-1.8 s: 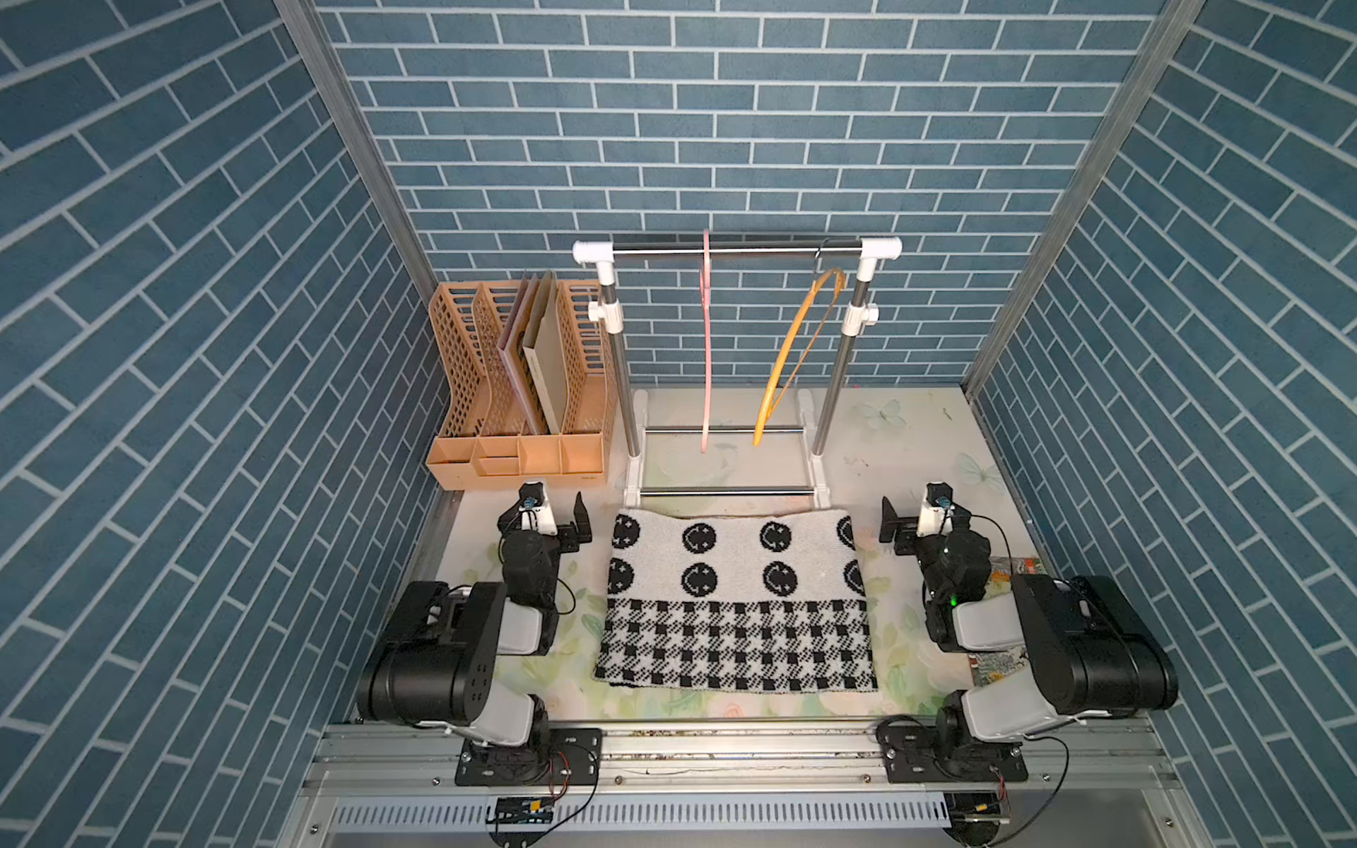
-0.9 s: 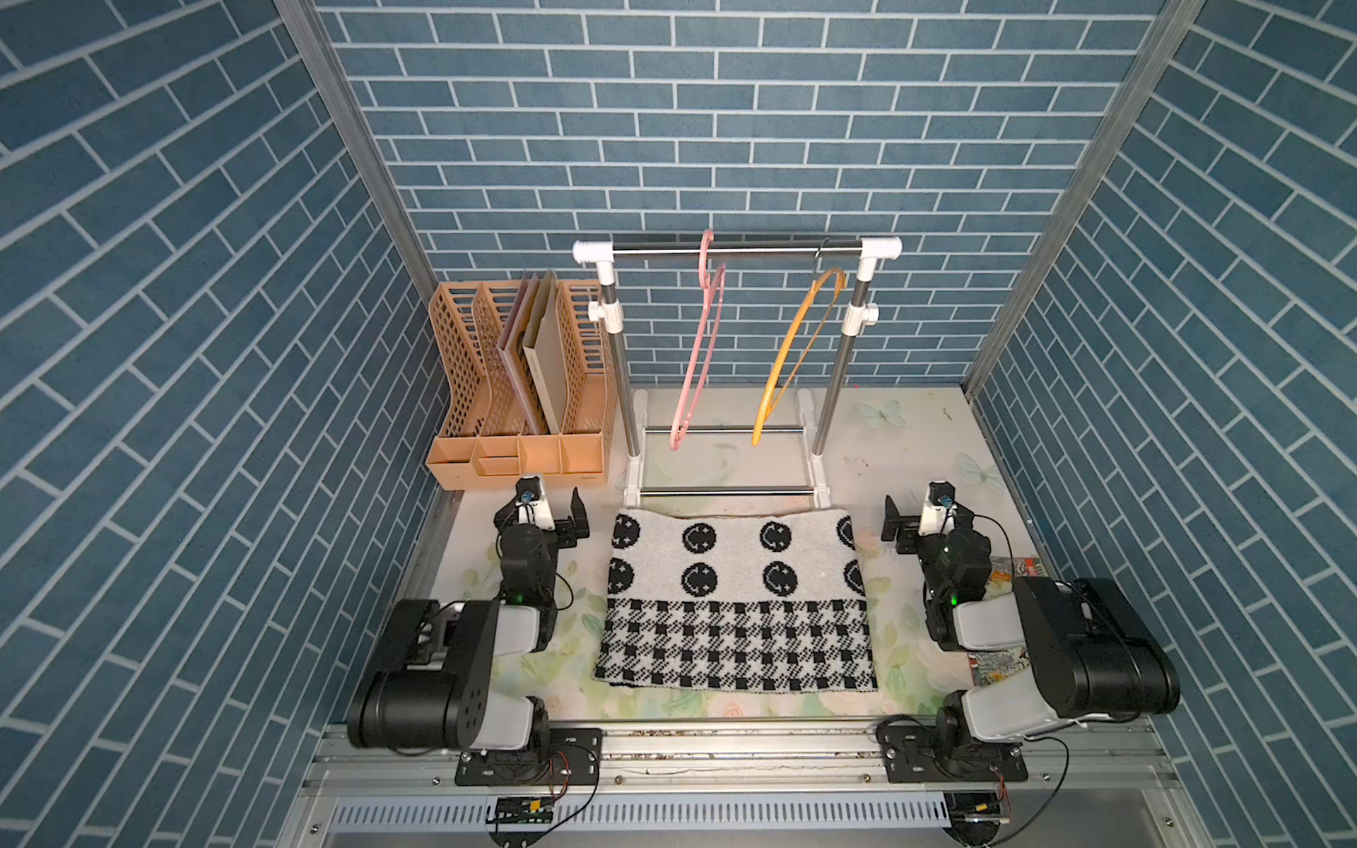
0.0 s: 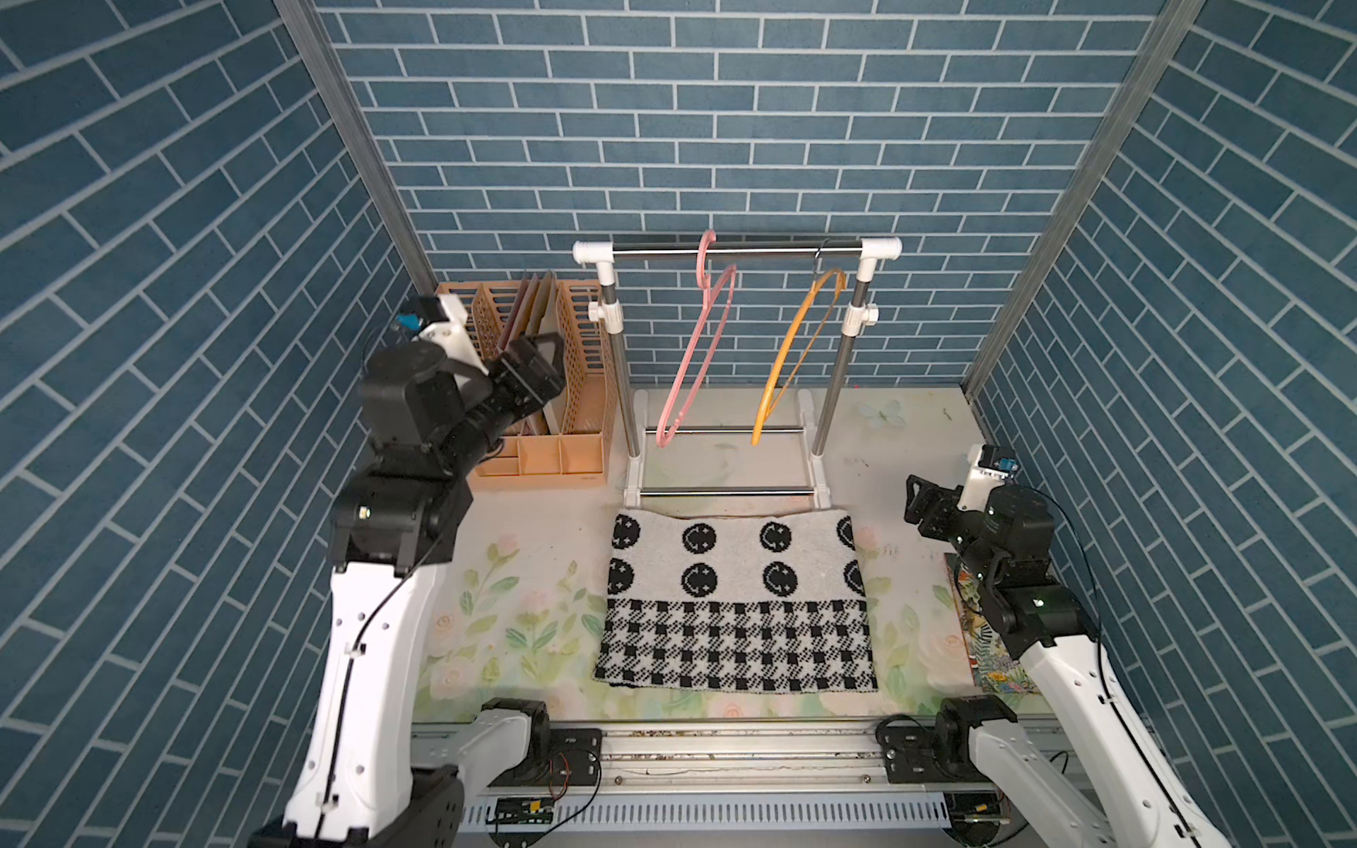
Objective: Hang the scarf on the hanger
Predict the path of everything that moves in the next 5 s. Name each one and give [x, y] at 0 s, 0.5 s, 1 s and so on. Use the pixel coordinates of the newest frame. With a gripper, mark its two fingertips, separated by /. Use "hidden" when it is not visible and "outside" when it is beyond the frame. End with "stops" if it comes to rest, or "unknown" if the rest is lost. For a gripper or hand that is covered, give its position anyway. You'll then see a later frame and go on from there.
orange hanger: [799, 346] [802, 341] [802, 339] [796, 348] [799, 349] [797, 349] [779, 354] [747, 446] [739, 542] [722, 577] [709, 586]
robot's left gripper: [520, 362]/[561, 337] [743, 376]/[792, 376] [764, 362]/[813, 366] [780, 348]/[809, 353] [790, 347]/[797, 349] [786, 338]/[794, 340] [770, 343]/[778, 345] [712, 466]/[719, 467] [717, 559]/[724, 559] [703, 608]/[709, 607] [693, 630]/[699, 628]
robot's right gripper: [911, 478]/[956, 489] [898, 524]/[942, 534] [895, 533]/[940, 542] [897, 533]/[942, 543] [901, 532]/[947, 542] [903, 530]/[950, 541] [903, 530]/[950, 540] [904, 532]/[948, 543] [905, 531]/[948, 542] [896, 544]/[930, 556] [880, 569]/[909, 584]

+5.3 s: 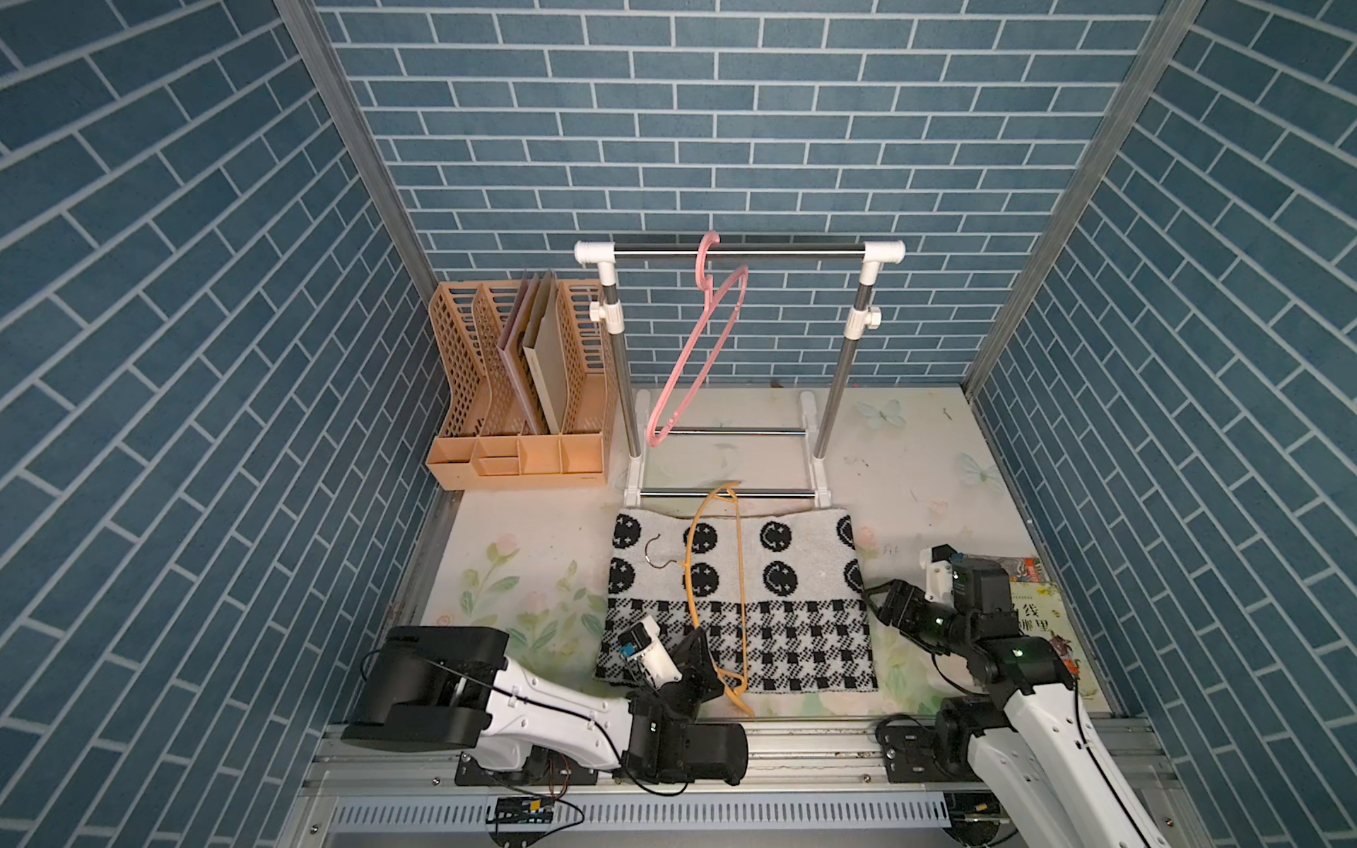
orange hanger: [712, 587] [738, 591] [742, 591] [743, 591] [744, 591] [744, 591] [743, 591] [740, 591] [744, 587] [751, 580] [758, 580]
black and white patterned scarf: [736, 602] [736, 602] [736, 602] [729, 600] [722, 599] stops
robot's left gripper: [697, 634]/[702, 632] [724, 631]/[729, 630] [726, 634]/[731, 633] [726, 635]/[731, 634] [730, 634]/[736, 632] [730, 633]/[735, 632] [732, 634]/[738, 632] [742, 631]/[749, 630] [745, 633]/[751, 633] stops
robot's right gripper: [863, 595]/[889, 613] [854, 598]/[874, 612] [852, 602]/[861, 608] [843, 589]/[844, 590] [770, 575]/[771, 575] [734, 588]/[735, 588] [724, 584]/[725, 584] [707, 581]/[708, 581] [698, 574]/[716, 574] [713, 574]/[733, 576] [722, 573]/[741, 577]

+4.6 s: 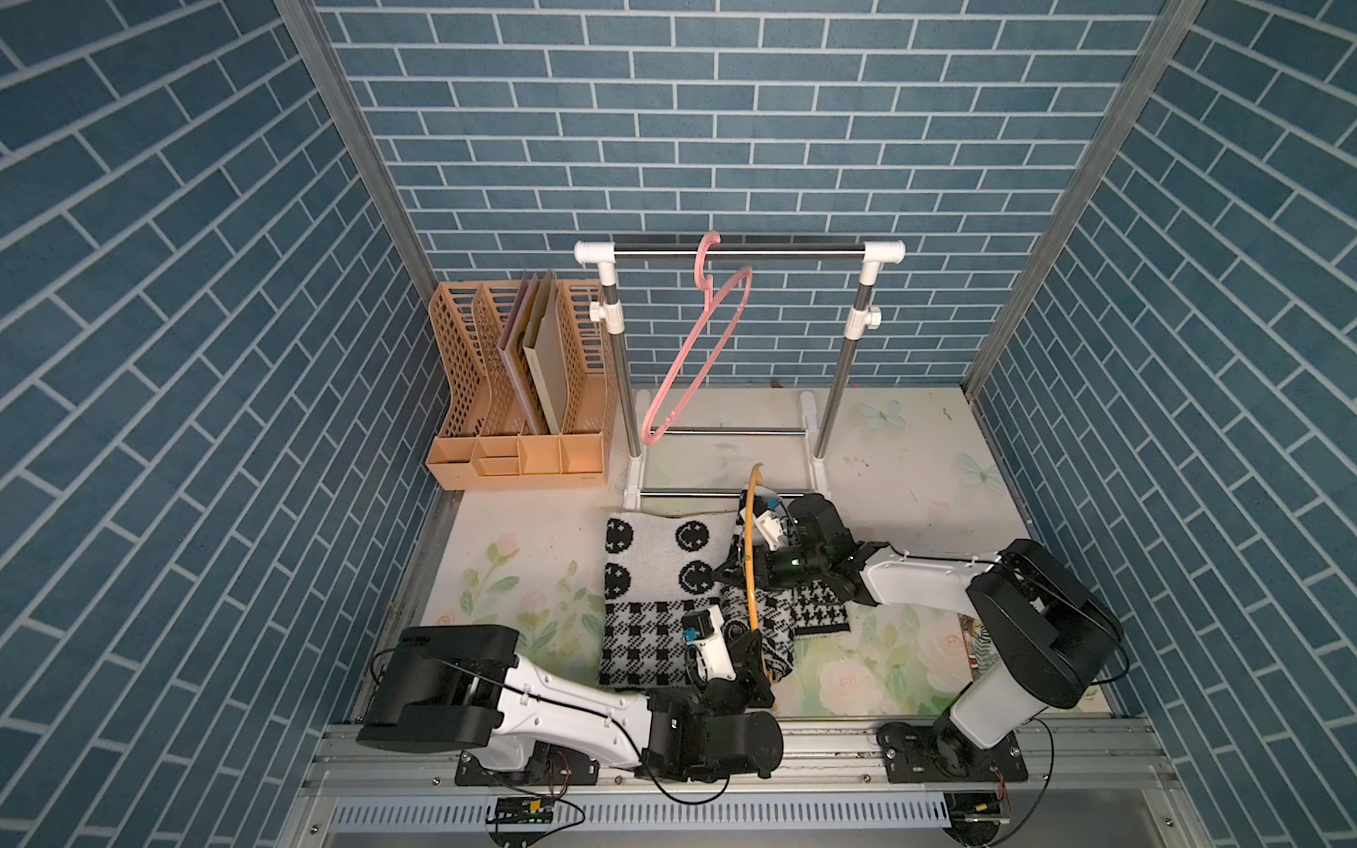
orange hanger: [753, 579] [760, 580] [767, 582] [774, 583] [774, 583] [774, 583] [774, 583] [774, 584] [777, 587] [782, 589] [787, 591]
robot's left gripper: [752, 635]/[758, 634] [755, 633]/[761, 632] [754, 629]/[755, 629] [747, 633]/[752, 632] [735, 593]/[793, 597] [745, 508]/[796, 514] [758, 517]/[786, 522] [764, 528]/[783, 531] stops
robot's right gripper: [715, 575]/[734, 576] [726, 572]/[745, 577] [733, 567]/[748, 576] [739, 568]/[755, 580] [739, 571]/[756, 583] [739, 571]/[756, 583] [740, 572]/[756, 583] [740, 572]/[756, 584] [741, 572]/[759, 585] [748, 572]/[765, 584] [753, 576]/[766, 587]

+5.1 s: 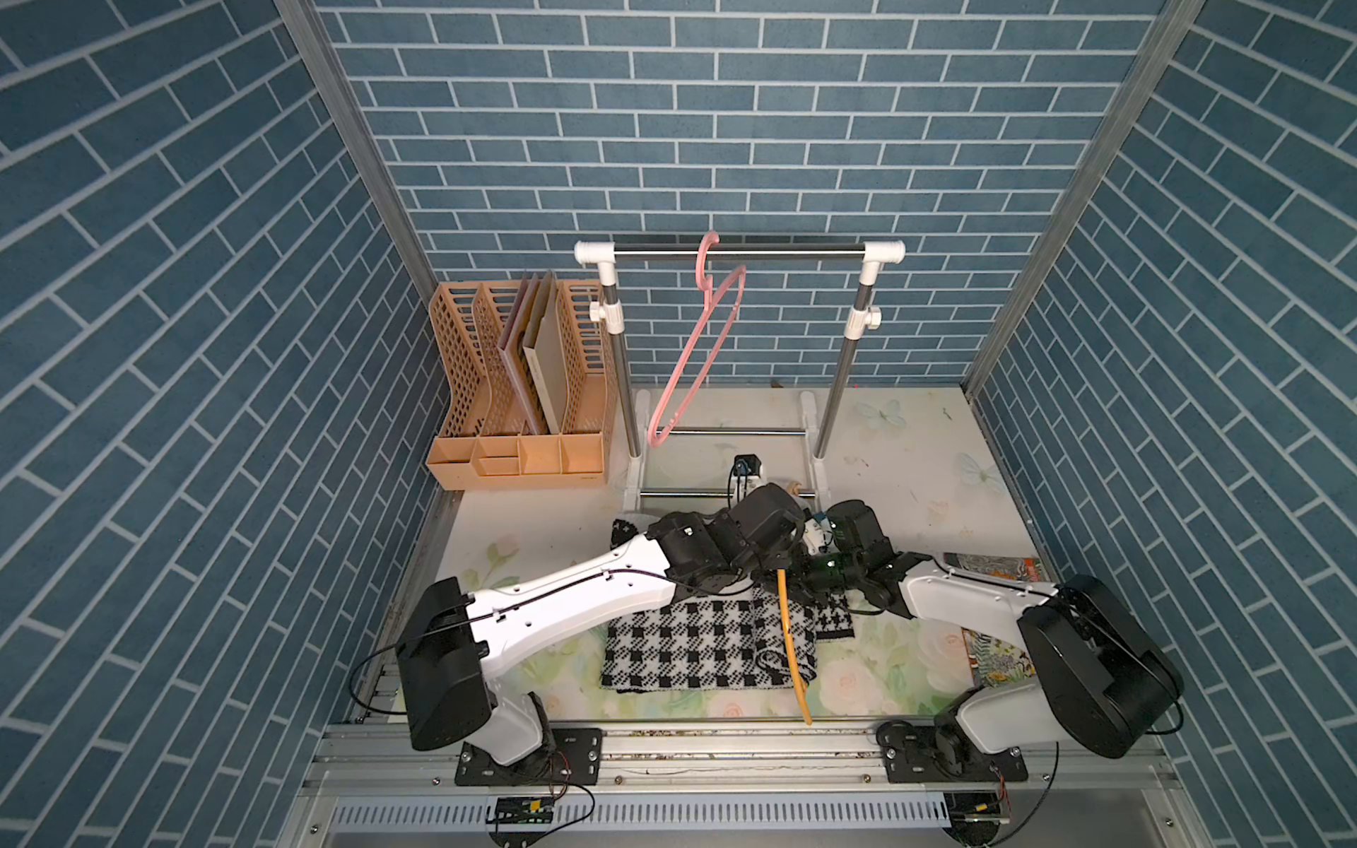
orange hanger: [787, 591] [781, 593] [780, 594] [786, 594] [795, 594] [806, 594] [813, 592] [821, 589] [821, 589] [821, 589] [808, 583]
robot's left gripper: [769, 531]/[771, 531] [758, 536]/[760, 536] [761, 533]/[764, 533] [777, 531]/[779, 531] [797, 531]/[799, 531] [813, 537]/[824, 537] [802, 538]/[842, 542] [735, 551]/[772, 545] [760, 555]/[792, 551] [765, 574]/[789, 570] [778, 572]/[780, 572]
robot's right gripper: [752, 575]/[764, 586] [761, 578]/[765, 583] [772, 557]/[781, 568] [796, 551]/[810, 556] [783, 585]/[801, 578] [787, 568]/[797, 565] [797, 571]/[803, 571] stops

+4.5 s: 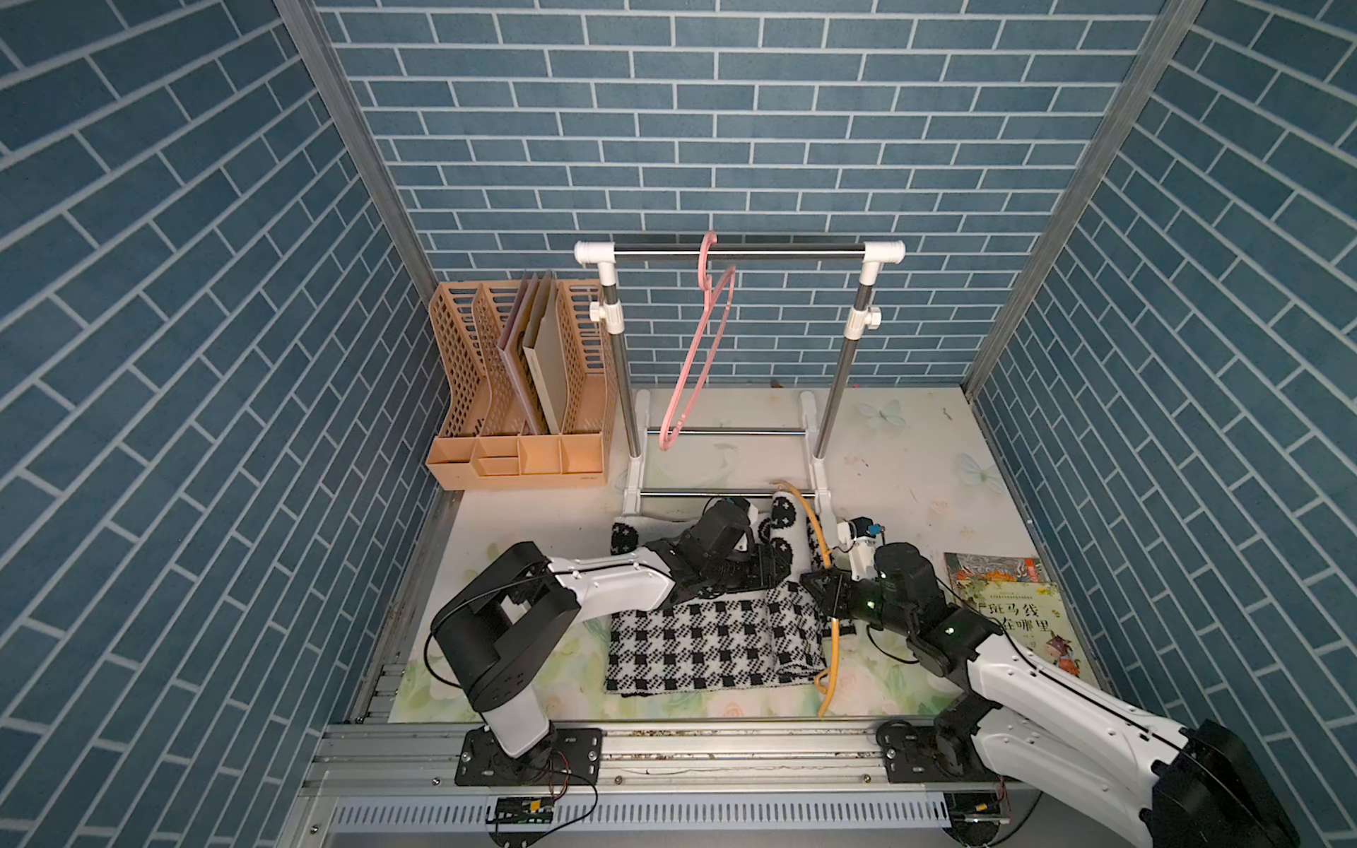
orange hanger: [821, 589] [808, 583] [796, 576] [780, 570] [752, 571] [733, 575] [725, 581] [729, 587] [738, 590] stops
robot's left gripper: [765, 574]/[789, 570] [778, 572]/[780, 572] [753, 563]/[755, 563] [708, 547]/[710, 547] [661, 553]/[663, 553] [626, 561]/[628, 561] [595, 579]/[598, 578] [574, 588]/[609, 579] [598, 551]/[631, 541] [643, 558]/[665, 551] [718, 599]/[726, 597]
robot's right gripper: [802, 579]/[807, 579] [802, 577]/[806, 577] [790, 568]/[793, 568] [757, 552]/[760, 554] [722, 559]/[725, 560] [698, 561]/[700, 562] [692, 567]/[694, 568] [692, 571]/[695, 572] [707, 580]/[716, 582] [731, 581]/[738, 583] [734, 580]/[738, 581]

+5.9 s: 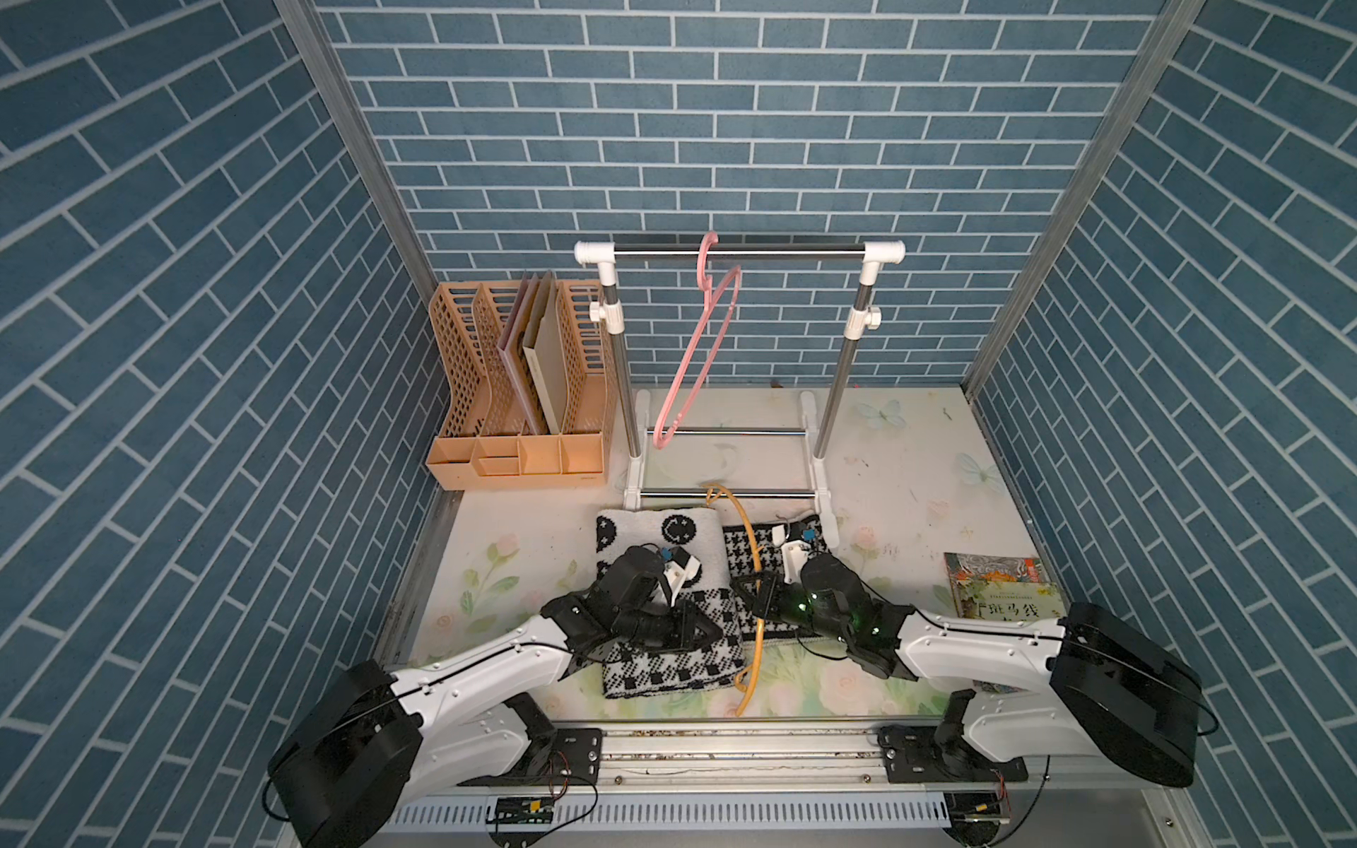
orange hanger: [749, 594] [750, 594] [753, 594] [756, 595] [759, 596] [755, 582] [744, 560] [725, 548] [718, 520] [746, 481] [782, 447]
black and white patterned scarf: [706, 600] [706, 600] [707, 600] [707, 600] [708, 600] [711, 596] [715, 589] [717, 580] [727, 566] [743, 549] [755, 534]
robot's left gripper: [715, 637]/[722, 636] [714, 671]/[719, 671] [725, 638]/[736, 638] [716, 635]/[729, 635] [710, 638]/[724, 638] [712, 635]/[726, 636] [710, 581]/[725, 581] [655, 558]/[673, 554] [643, 523]/[663, 517] [638, 510]/[659, 503] [635, 508]/[657, 501]
robot's right gripper: [733, 581]/[736, 582] [736, 584]/[740, 585] [737, 584]/[740, 585] [749, 595]/[761, 598] [756, 600]/[770, 604] [757, 594]/[761, 595] [730, 564]/[734, 563] [693, 538]/[697, 538] [683, 513]/[686, 512] [708, 499]/[710, 499] [766, 399]/[768, 401]

